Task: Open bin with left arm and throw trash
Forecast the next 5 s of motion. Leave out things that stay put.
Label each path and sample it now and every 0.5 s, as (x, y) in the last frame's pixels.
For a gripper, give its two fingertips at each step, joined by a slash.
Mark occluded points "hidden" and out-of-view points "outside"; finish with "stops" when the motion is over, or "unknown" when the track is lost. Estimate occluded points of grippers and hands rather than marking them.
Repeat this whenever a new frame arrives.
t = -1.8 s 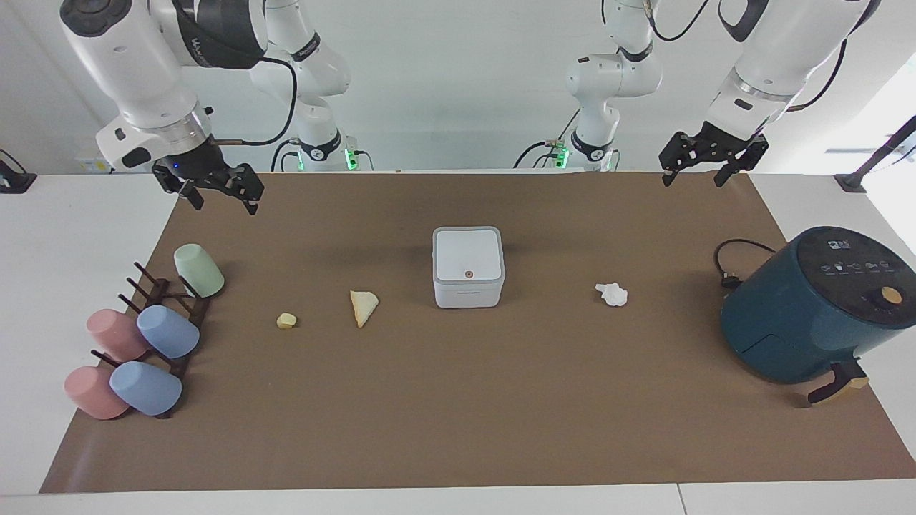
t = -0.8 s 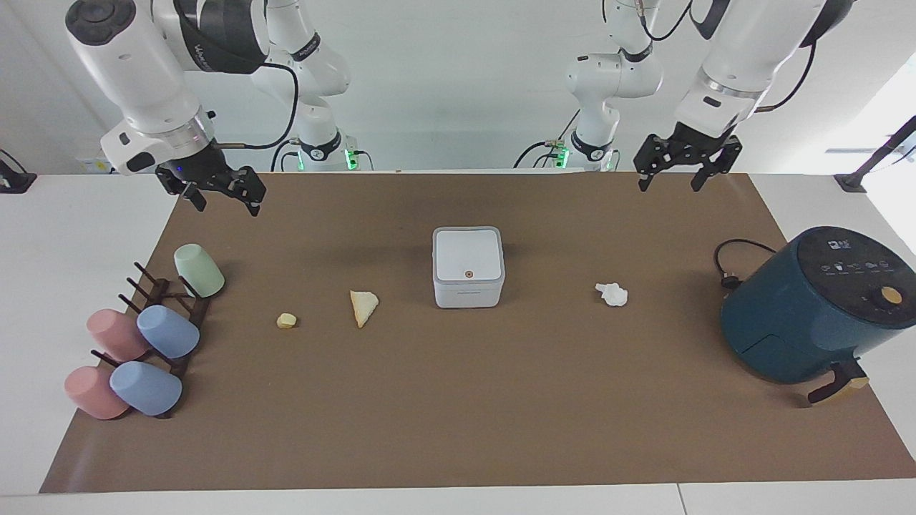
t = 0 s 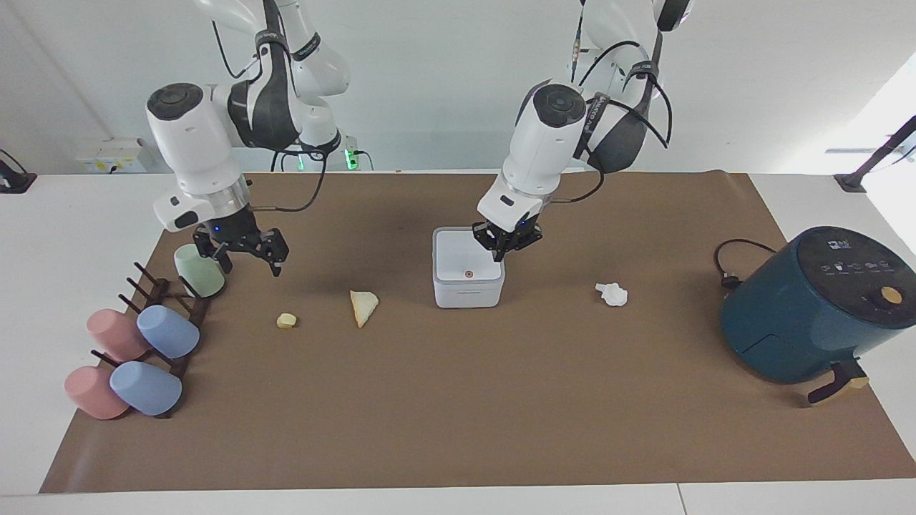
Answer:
small yellow food scrap: (286, 320) (286, 320) (286, 320) (286, 320) (285, 311) (278, 278) (280, 246) (316, 240) (379, 244) (445, 251) (454, 255)
robot's left gripper: (496, 260)/(496, 260) (477, 267)/(477, 267) (472, 273)/(472, 273) (471, 276)/(471, 276) (470, 276)/(470, 276) (470, 276)/(470, 277) (470, 276)/(471, 276) (491, 262)/(492, 262) (545, 259)/(545, 259) (595, 275)/(610, 276) (601, 286)/(640, 288)
robot's right gripper: (232, 273)/(277, 275) (264, 321)/(306, 321) (261, 319)/(303, 313) (271, 323)/(297, 318) (284, 312)/(286, 311) (279, 278)/(281, 278) (277, 239)/(280, 239) (310, 237)/(313, 237) (388, 244)/(390, 244) (445, 249)/(448, 249) (442, 249)/(454, 250)

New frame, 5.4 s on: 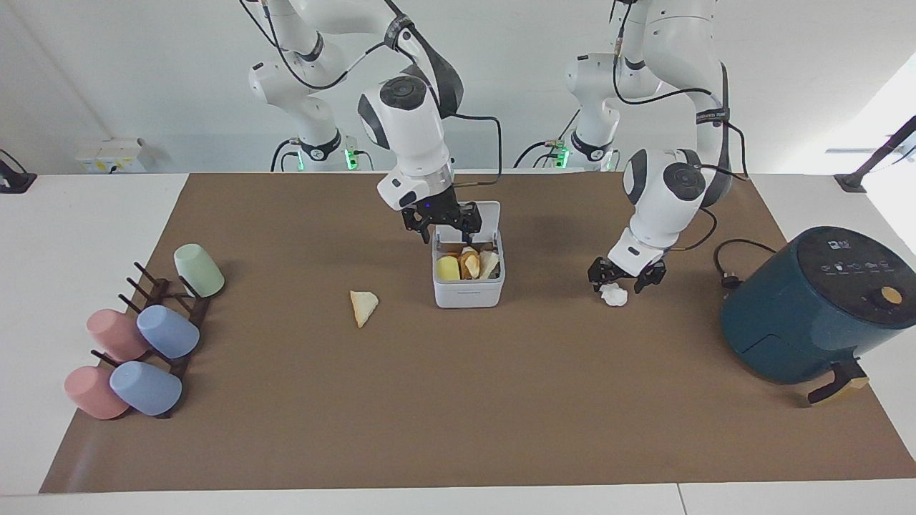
triangular bread piece: (364, 306) (364, 306) (364, 306) (364, 306) (364, 306) (364, 306) (364, 306) (364, 306) (364, 309) (366, 291) (373, 271)
crumpled white tissue: (613, 293) (613, 296) (611, 298) (582, 280) (509, 261) (480, 257) (465, 256) (464, 255) (456, 269) stops
robot's left gripper: (598, 291)/(636, 292) (601, 300)/(625, 301) (613, 304)/(619, 304) (587, 284)/(592, 284) (500, 257)/(505, 257) (468, 262)/(473, 263) (461, 259)/(466, 260) (454, 256)/(471, 259) (451, 250)/(490, 254) (469, 248)/(510, 251) (559, 248)/(602, 247)
robot's right gripper: (430, 242)/(468, 244) (401, 252)/(442, 253) (286, 258)/(332, 254) (263, 249)/(310, 245) (309, 288)/(352, 281) (327, 298)/(363, 279) (337, 304)/(367, 281) (339, 311)/(367, 286) (351, 308)/(362, 298) (352, 296)/(357, 293) (366, 261)/(371, 258)

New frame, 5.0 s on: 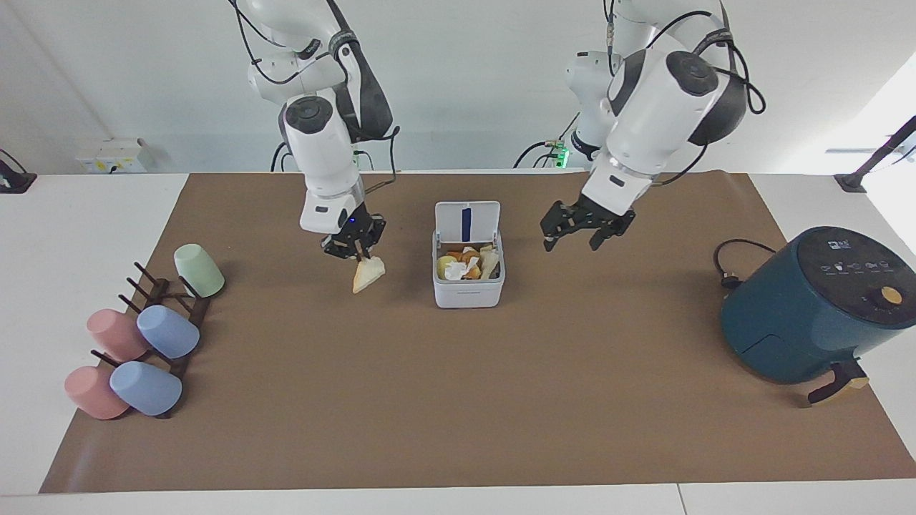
triangular bread piece: (368, 273) (430, 247) (451, 242) (465, 243) (468, 243) (463, 246) (456, 249) stops
robot's left gripper: (550, 248)/(592, 248) (672, 224)/(717, 226) (690, 186)/(739, 186) (679, 201)/(728, 202) (671, 196)/(721, 198) (676, 191)/(725, 193) stops
robot's right gripper: (361, 263)/(367, 261) (426, 237)/(431, 235) (447, 232)/(452, 229) (460, 234)/(466, 232) (465, 233)/(471, 230) (459, 233)/(465, 231) (447, 232)/(479, 223) (393, 253)/(436, 247) (300, 265)/(345, 264) (241, 242)/(287, 246) (199, 208)/(251, 213)

